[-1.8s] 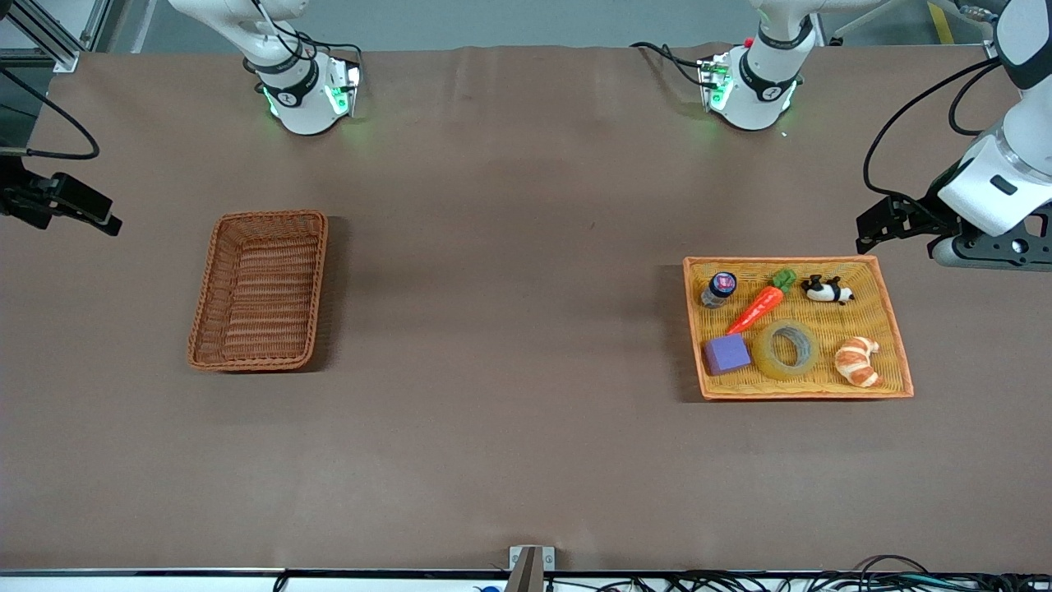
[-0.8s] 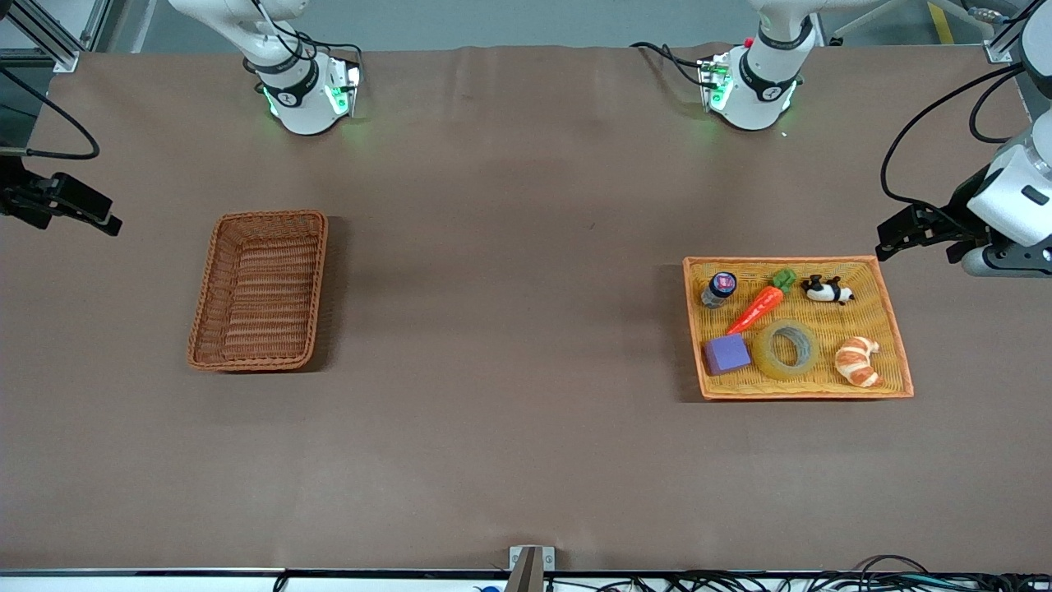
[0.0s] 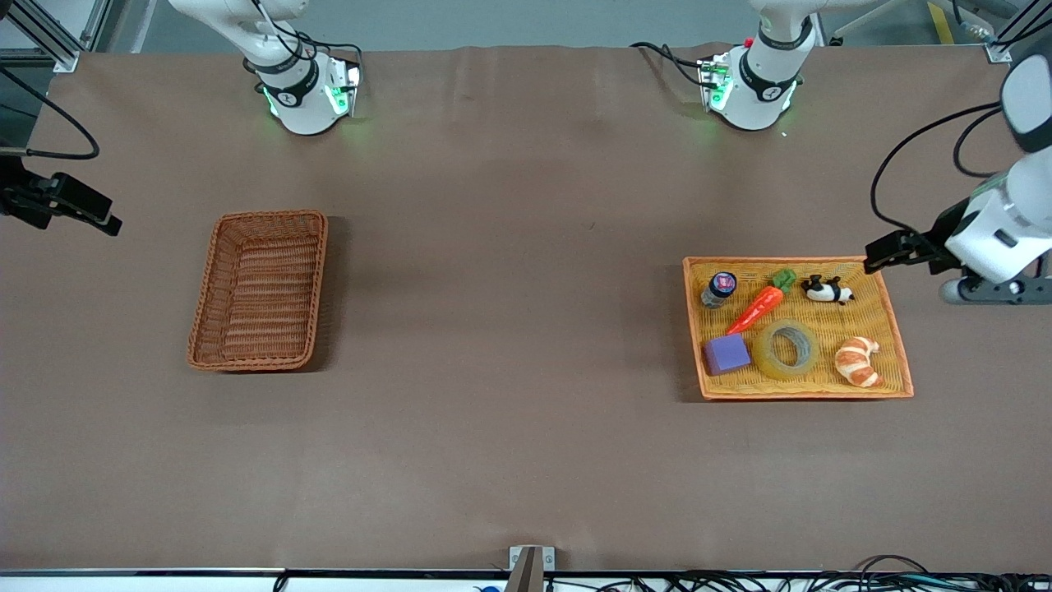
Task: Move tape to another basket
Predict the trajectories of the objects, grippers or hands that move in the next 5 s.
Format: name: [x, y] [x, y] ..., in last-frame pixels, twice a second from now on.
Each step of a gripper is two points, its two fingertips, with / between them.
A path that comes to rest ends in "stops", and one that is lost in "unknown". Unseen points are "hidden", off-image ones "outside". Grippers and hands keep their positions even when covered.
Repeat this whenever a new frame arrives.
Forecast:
yellowish tape roll: [786, 350] [786, 350] [786, 350] [786, 350] [786, 350] [794, 351] [773, 344] [669, 323] [554, 306] [500, 303] [483, 307]
robot's left gripper: [867, 269]/[927, 269] [832, 302]/[882, 301] [811, 334]/[857, 332] [785, 345]/[828, 344] [781, 351]/[818, 350] [796, 353]/[806, 353] [822, 348]/[834, 349] [677, 328]/[688, 329] [566, 310]/[576, 311] [505, 301]/[515, 303] [495, 308]/[505, 311]
robot's right gripper: [50, 223]/[115, 229] [50, 223]/[115, 229] [51, 222]/[116, 228] [51, 222]/[116, 228] [51, 222]/[116, 228] [51, 221]/[116, 228] [51, 221]/[116, 228] [51, 221]/[116, 228] [52, 228]/[117, 234] [55, 233]/[120, 240] [97, 258]/[161, 260]

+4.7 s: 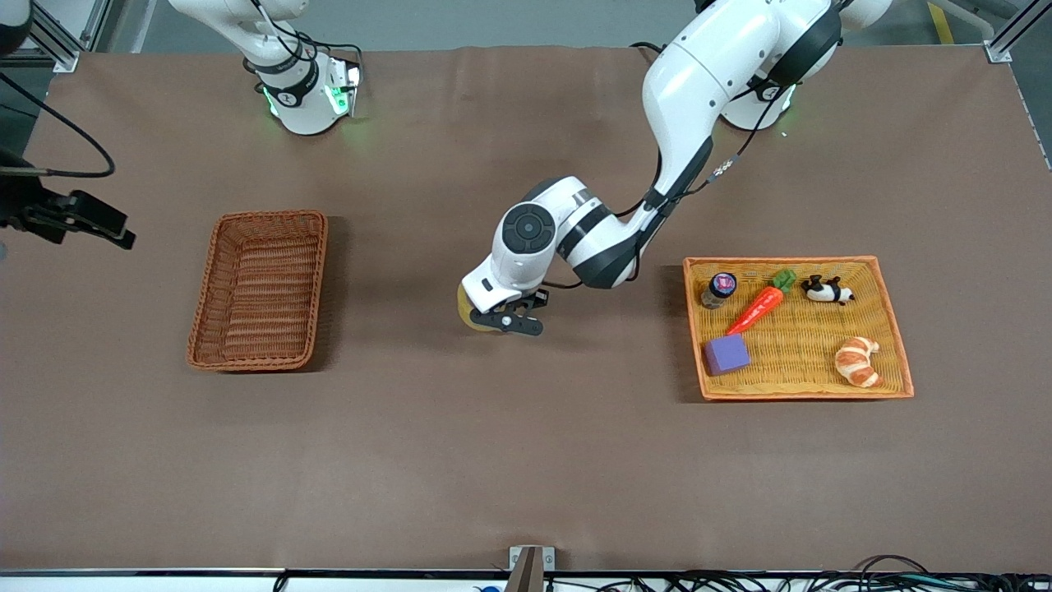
yellowish tape roll: [487, 304] [480, 309] [472, 313] [468, 314] [468, 314] [468, 314] [468, 314] [468, 314] [433, 316] [380, 318] [328, 320]
robot's left gripper: [501, 302]/[511, 304] [493, 309]/[504, 312] [481, 285]/[515, 294] [562, 327]/[615, 331] [661, 359]/[719, 358] [787, 366]/[849, 365] [869, 314]/[936, 319] [877, 264]/[940, 268] [877, 252]/[942, 256] [861, 255]/[926, 259] [860, 253]/[925, 255]
robot's right gripper: [65, 237]/[129, 243] [111, 271]/[173, 273] [134, 273]/[195, 272] [239, 287]/[296, 290] [358, 315]/[408, 319] [408, 322]/[453, 324] [416, 325]/[460, 325] [420, 327]/[462, 325] [428, 330]/[452, 329] [421, 332]/[431, 333] [306, 326]/[319, 326]

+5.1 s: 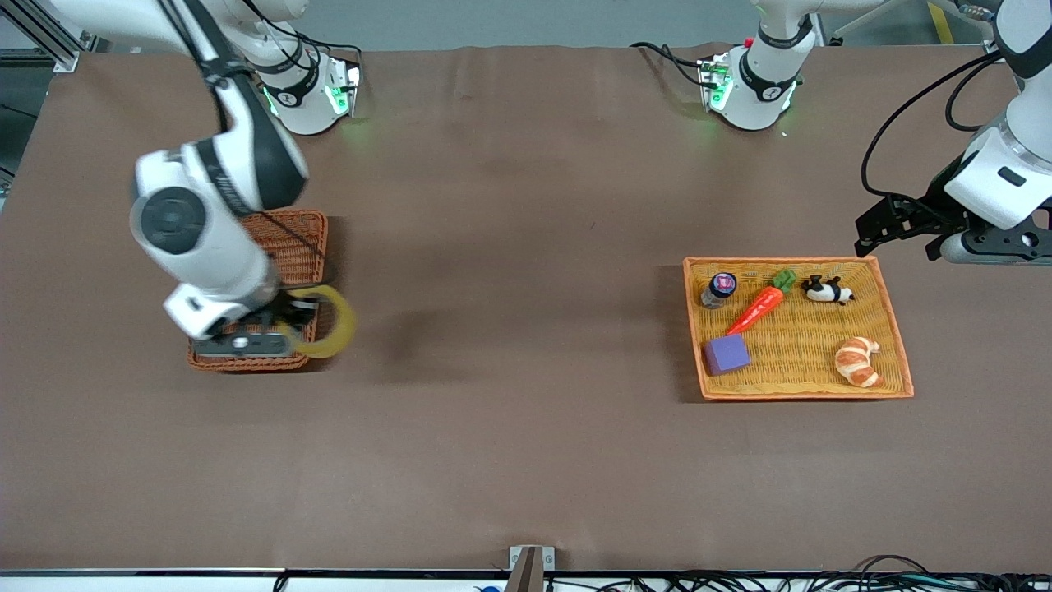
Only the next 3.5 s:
yellowish tape roll: [321, 321] [306, 311] [291, 301] [276, 291] stops
robot's right gripper: [285, 326]/[298, 325] [214, 317]/[226, 315] [239, 299]/[250, 298] [241, 296]/[257, 294] [200, 306]/[247, 300] [146, 290]/[205, 287] [59, 241]/[128, 241] [47, 212]/[116, 213]

